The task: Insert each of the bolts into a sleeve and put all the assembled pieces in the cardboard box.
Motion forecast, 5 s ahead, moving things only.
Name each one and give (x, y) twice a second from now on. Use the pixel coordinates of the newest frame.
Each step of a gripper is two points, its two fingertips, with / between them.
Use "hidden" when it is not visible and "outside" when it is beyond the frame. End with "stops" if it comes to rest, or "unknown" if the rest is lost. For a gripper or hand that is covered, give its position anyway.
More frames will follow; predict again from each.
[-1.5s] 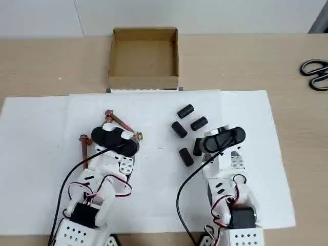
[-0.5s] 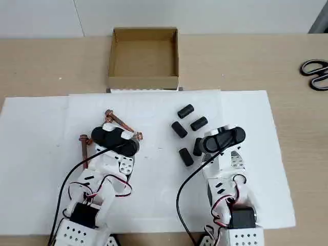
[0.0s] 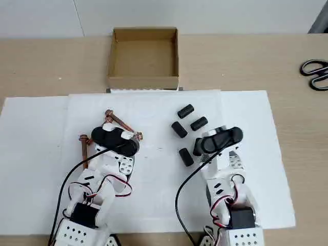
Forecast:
black sleeve: (198, 147) (198, 147) (198, 147) (198, 147) (198, 147) (198, 147) (198, 147) (198, 147) (200, 145) (202, 142) (204, 139)
left gripper: (131, 137)/(136, 139) (120, 130)/(125, 132) (108, 122)/(115, 124) (101, 121)/(109, 124) (100, 131)/(109, 133) (93, 133)/(101, 134) (89, 133)/(98, 133) (91, 134)/(99, 135) (91, 131)/(99, 133) (89, 124)/(97, 125) (87, 116)/(95, 118)
right gripper: (202, 140)/(207, 139) (206, 141)/(211, 140) (210, 142)/(215, 141) (211, 143)/(218, 142) (208, 142)/(219, 144) (198, 142)/(212, 144) (193, 144)/(207, 145) (193, 146)/(205, 146) (194, 144)/(205, 145) (196, 141)/(207, 142) (198, 138)/(209, 139)

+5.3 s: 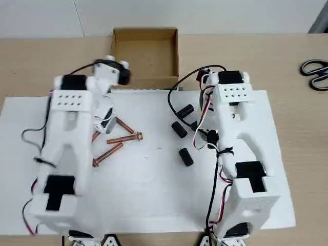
copper bolt: (125, 138) (125, 138) (125, 138) (125, 138) hidden hidden hidden (122, 118) (137, 134) (144, 146) (145, 154)
black sleeve: (212, 138) (215, 139) (215, 139) (215, 139) (215, 139) hidden hidden (214, 150) (175, 165) (163, 174) (162, 177)
left gripper: (99, 120)/(108, 124) (113, 122)/(124, 133) (122, 129)/(129, 142) (125, 134)/(127, 142) (125, 123)/(128, 129) (127, 101)/(132, 106) (120, 102)/(126, 105) (112, 107)/(120, 107) (128, 127)/(139, 125) (136, 139)/(147, 137) (138, 147)/(149, 145)
right gripper: (207, 135)/(217, 137) (210, 136)/(220, 138) (210, 136)/(220, 138) (210, 136)/(220, 138) (210, 135)/(221, 137) (213, 120)/(224, 120) (211, 132)/(224, 130) (206, 148)/(219, 145) (167, 167)/(180, 160) (156, 176)/(169, 169) (153, 179)/(167, 173)

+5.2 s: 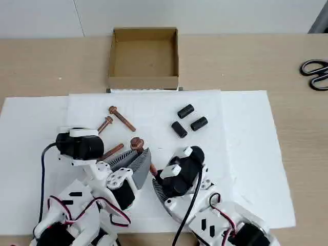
copper bolt: (145, 156) (148, 158) (150, 157) (151, 155) (152, 160) (157, 174) (164, 175) (167, 173) (178, 163) (193, 147) hidden
black sleeve: (162, 178) (162, 179) (162, 179) (161, 178) (162, 179) (163, 179) (165, 176) (168, 173) (178, 162) (193, 147) hidden
left gripper: (137, 149)/(149, 148) (141, 152)/(153, 150) (144, 149)/(154, 148) (145, 147)/(156, 147) (146, 152)/(157, 152) (149, 165)/(161, 170) (147, 163)/(158, 172) (133, 152)/(144, 158) (114, 139)/(122, 141) (105, 130)/(110, 130) (107, 130)/(111, 131)
right gripper: (153, 179)/(167, 173) (153, 179)/(167, 174) (153, 179)/(167, 174) (153, 179)/(167, 173) (154, 180)/(167, 174) (156, 182)/(169, 175) (159, 179)/(171, 172) (160, 173)/(173, 167) (171, 160)/(183, 156) (185, 144)/(198, 140) (176, 109)/(188, 105)

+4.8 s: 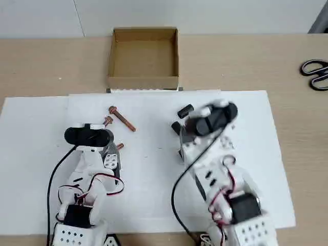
copper bolt: hidden (174, 78) (168, 67) (162, 57) hidden hidden hidden (164, 63) stops
black sleeve: hidden (174, 80) (168, 67) (162, 55) hidden hidden hidden (164, 58) stops
right gripper: (182, 128)/(195, 124) (167, 82)/(179, 78) (162, 69)/(173, 66) (156, 57)/(167, 54) (158, 58)/(171, 55) (160, 71)/(175, 68) (161, 98)/(176, 93) (168, 122)/(182, 116) (172, 130)/(185, 124) (174, 131)/(185, 125) (180, 122)/(190, 117)

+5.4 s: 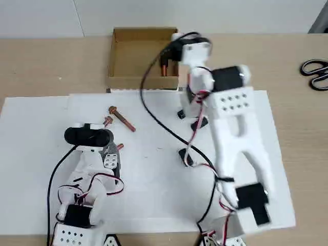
copper bolt: hidden hidden hidden (84, 152) (84, 152) (84, 152) (81, 149) (74, 139) (72, 119) (89, 112) (112, 126)
left gripper: (107, 130)/(111, 131) (93, 133)/(101, 133) (79, 135)/(90, 135) (69, 138)/(83, 137) (74, 143)/(88, 142) (76, 144)/(91, 143) (76, 143)/(87, 143) (70, 133)/(78, 133) (68, 111)/(76, 111) (83, 106)/(94, 105) (105, 121)/(117, 118)
right gripper: (190, 105)/(201, 100) (209, 123)/(220, 121) (228, 141)/(240, 142) (246, 156)/(257, 160) (254, 159)/(266, 163) (252, 161)/(264, 165) (252, 161)/(264, 165) (251, 157)/(263, 161) (247, 153)/(263, 154) (227, 153)/(242, 151) (190, 160)/(204, 155)

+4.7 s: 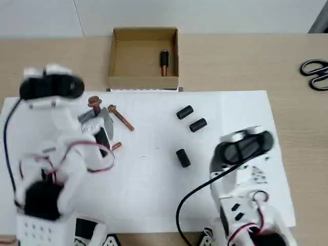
copper bolt: (99, 114) (121, 134) (138, 144) (148, 151) (149, 152) (150, 153) (151, 153) (155, 157) (162, 164) (173, 162) (189, 153)
left gripper: (93, 110)/(105, 108) (113, 129)/(125, 125) (130, 137)/(142, 135) (141, 143)/(153, 141) (142, 144)/(154, 143) (143, 144)/(155, 143) (144, 144)/(156, 143) (146, 149)/(158, 153) (149, 156)/(160, 169) (134, 152)/(144, 164) (107, 140)/(114, 145)
right gripper: (215, 154)/(229, 150) (174, 165)/(187, 158) (165, 170)/(177, 163) (158, 173)/(171, 165) (157, 173)/(170, 165) (157, 173)/(169, 166) (156, 174)/(169, 166) (157, 173)/(169, 165) (158, 172)/(171, 164) (167, 165)/(180, 158) (181, 153)/(194, 148)

